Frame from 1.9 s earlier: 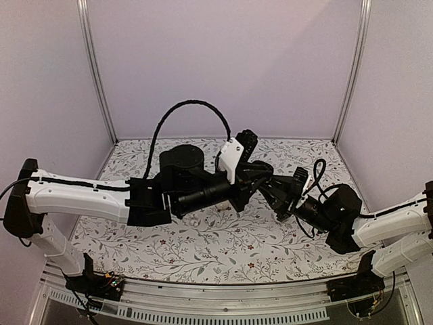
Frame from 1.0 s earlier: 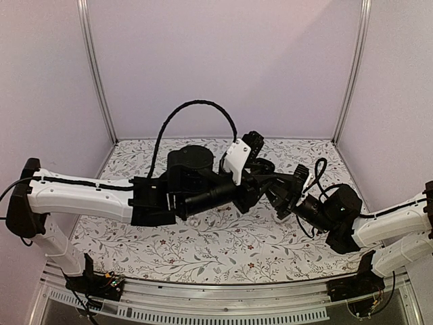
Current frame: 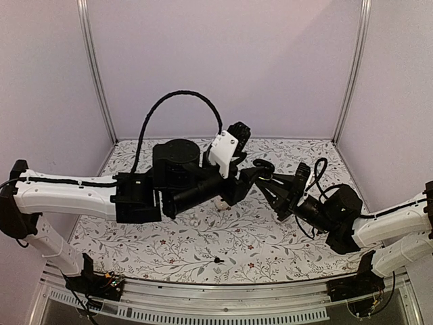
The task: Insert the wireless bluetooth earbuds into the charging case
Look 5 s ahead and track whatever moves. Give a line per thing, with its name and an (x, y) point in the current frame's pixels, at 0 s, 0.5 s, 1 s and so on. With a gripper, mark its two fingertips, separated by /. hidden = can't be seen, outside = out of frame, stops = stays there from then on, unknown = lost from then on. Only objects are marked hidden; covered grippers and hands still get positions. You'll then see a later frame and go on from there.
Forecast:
black charging case: (263, 169) (277, 172) (281, 179) (282, 180) (282, 180) (284, 181) (287, 180) (290, 180) (293, 180) stops
black earbud: (219, 260) (199, 279) (199, 279) (199, 279) (200, 276) (200, 276) (200, 276) (200, 276) (201, 278) (201, 278) hidden
robot's left gripper: (244, 155)/(261, 169) (199, 208)/(211, 219) (183, 273)/(189, 280) (187, 281)/(191, 285) (195, 269)/(198, 272) (201, 262)/(209, 270) (198, 267)/(205, 276) (200, 271)/(206, 279) (199, 275)/(204, 283) (201, 275)/(204, 281) (203, 269)/(206, 273)
robot's right gripper: (257, 180)/(262, 173) (273, 181)/(277, 176) (278, 186)/(282, 182) (278, 187)/(282, 183) (279, 188)/(283, 183) (280, 188)/(284, 184) (284, 187)/(288, 183) (287, 188)/(291, 184) (289, 187)/(294, 183) stops

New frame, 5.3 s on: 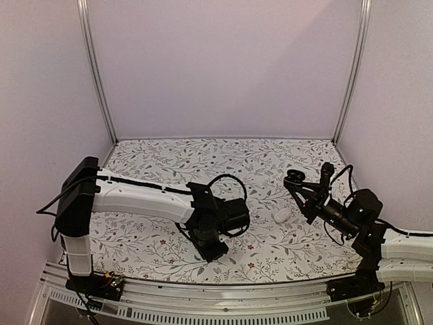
black charging case: (294, 179) (282, 180) (271, 174) (264, 172) (262, 172) (263, 171) (264, 169) stops
black earbud: hidden (219, 187) (243, 171) hidden hidden hidden hidden hidden hidden hidden hidden
robot's left gripper: (208, 252)/(211, 256) (215, 191)/(219, 193) (238, 158)/(241, 161) (260, 163)/(263, 166) (266, 167)/(270, 170) (266, 165)/(269, 168) (267, 163)/(270, 166) (268, 162)/(271, 164) (267, 162)/(271, 164) (267, 161)/(271, 164) (263, 158)/(269, 162)
robot's right gripper: (290, 186)/(294, 182) (279, 187)/(283, 182) (267, 183)/(270, 177) (260, 182)/(263, 175) (257, 182)/(260, 174) (257, 181)/(260, 174) (258, 179)/(261, 172) stops

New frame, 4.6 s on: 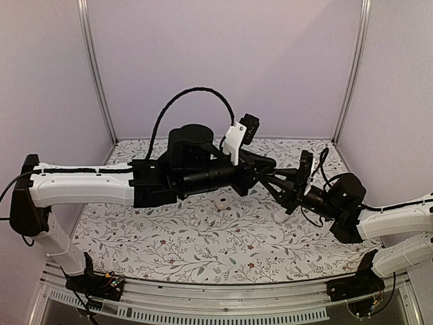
black charging case: (266, 168) (265, 168) (265, 168) (265, 169) (265, 171) (269, 171) (271, 161) (258, 170) (255, 171) (254, 175) (254, 175)
robot's left gripper: (267, 161)/(271, 164) (262, 158)/(269, 162) (262, 158)/(269, 163) (261, 159)/(272, 167) (238, 129)/(257, 145) (233, 157)/(249, 175) (217, 167)/(236, 182) (202, 162)/(224, 176) (195, 167)/(218, 179) (200, 174)/(221, 187) (249, 189)/(262, 205)
robot's right gripper: (260, 178)/(263, 171) (261, 178)/(263, 171) (260, 178)/(263, 171) (259, 179)/(261, 172) (260, 179)/(263, 172) (264, 179)/(266, 172) (271, 164)/(275, 163) (257, 171)/(260, 171) (254, 172)/(257, 173) (261, 172)/(269, 173) (279, 162)/(287, 164)

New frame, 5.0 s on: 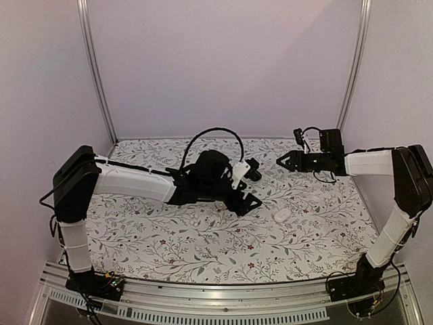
white oblong charging case: (282, 215) (282, 215) (283, 213) (271, 209) (249, 201) (238, 215) (236, 228) (239, 229) (241, 228) (241, 219) (226, 191)
robot's left gripper: (246, 188)/(260, 204) (269, 210)/(279, 223) (276, 210)/(284, 220) (267, 216)/(273, 223) (243, 203)/(246, 208) (232, 215)/(229, 219) (230, 229)/(223, 231) (234, 232)/(227, 233) (236, 229)/(232, 229) (234, 220)/(234, 223) (219, 191)/(223, 203)
robot's right gripper: (278, 161)/(287, 162) (289, 161)/(298, 163) (293, 160)/(302, 162) (295, 166)/(302, 165) (275, 187)/(278, 177) (268, 217)/(265, 196) (253, 234)/(249, 207) (242, 244)/(238, 219) (242, 233)/(242, 215) (247, 229)/(249, 201) (261, 190)/(266, 179)

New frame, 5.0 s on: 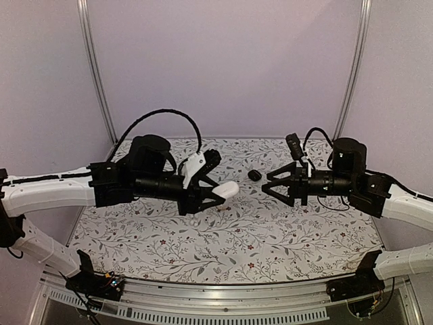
white oblong charging case: (225, 191) (229, 198) (233, 199) (235, 200) (235, 199) (238, 199) (246, 194) (244, 197) (247, 197) (260, 194) (270, 191)
robot's left gripper: (220, 190)/(223, 201) (222, 194)/(227, 209) (227, 196)/(231, 210) (229, 196)/(233, 211) (229, 194)/(233, 209) (219, 183)/(232, 216) (224, 176)/(234, 200) (230, 181)/(238, 200) (217, 165)/(227, 178) (191, 181)/(203, 188) (196, 206)/(204, 209)
robot's right gripper: (262, 189)/(267, 177) (252, 200)/(251, 197) (243, 205)/(242, 204) (240, 205)/(239, 205) (239, 203)/(238, 203) (241, 203)/(240, 202) (249, 200)/(248, 195) (247, 205)/(246, 198) (246, 209)/(246, 202) (260, 202)/(260, 196) (276, 198)/(277, 191)

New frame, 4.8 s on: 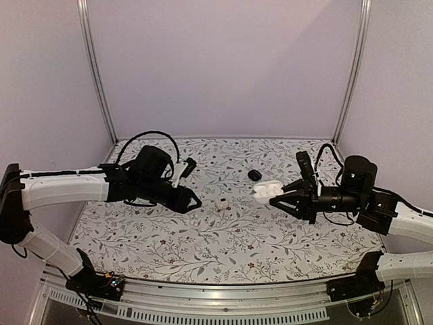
robot's left gripper: (191, 200)/(200, 205) (193, 206)/(201, 208) (187, 215)/(194, 217) (191, 215)/(195, 216) (193, 220)/(195, 222) (193, 222)/(196, 224) (189, 227)/(194, 230) (192, 227)/(196, 230) (195, 216)/(199, 220) (195, 218)/(198, 222) (193, 222)/(196, 225)

